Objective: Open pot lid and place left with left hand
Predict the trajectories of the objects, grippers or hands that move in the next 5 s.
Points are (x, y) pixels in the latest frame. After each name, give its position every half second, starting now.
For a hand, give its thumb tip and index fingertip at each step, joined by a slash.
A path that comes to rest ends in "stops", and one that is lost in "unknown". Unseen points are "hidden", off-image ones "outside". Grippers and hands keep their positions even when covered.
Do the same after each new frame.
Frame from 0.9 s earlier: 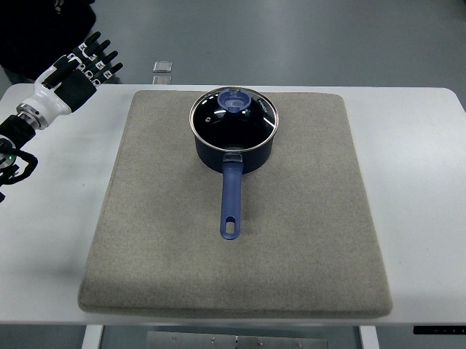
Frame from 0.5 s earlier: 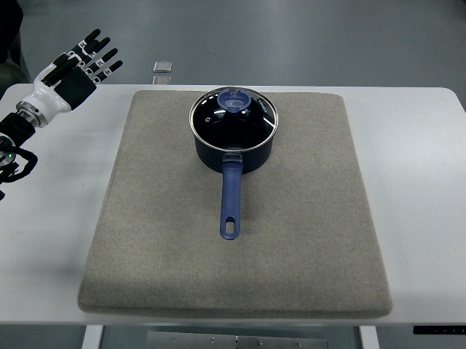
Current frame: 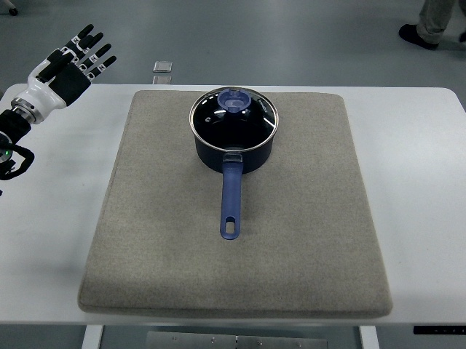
black and white robot hand: (71, 56)/(92, 25) (80, 61)/(101, 29) (141, 70)/(140, 37) (171, 102)/(189, 49) (178, 111)/(213, 61) (209, 118)/(250, 71) (212, 120)/(255, 77) (214, 124)/(257, 85) (220, 124)/(259, 94) (224, 120)/(257, 98) (226, 115)/(253, 98)

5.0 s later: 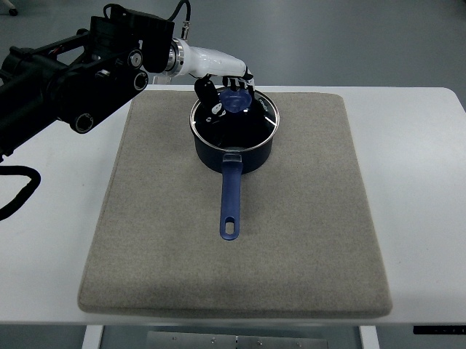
glass pot lid with blue knob: (234, 119) (234, 119) (237, 113) (200, 118) (162, 122) (134, 128) (145, 136) (148, 137) stops
black and white robot hand: (226, 115)/(253, 98) (225, 116)/(252, 98) (227, 108)/(253, 90) (191, 113)/(214, 95) (154, 118)/(175, 101) (127, 125)/(146, 108) (137, 132)/(154, 110) (144, 114)/(155, 72) (137, 76)/(136, 30) (125, 31)/(111, 0) (130, 21)/(114, 0)

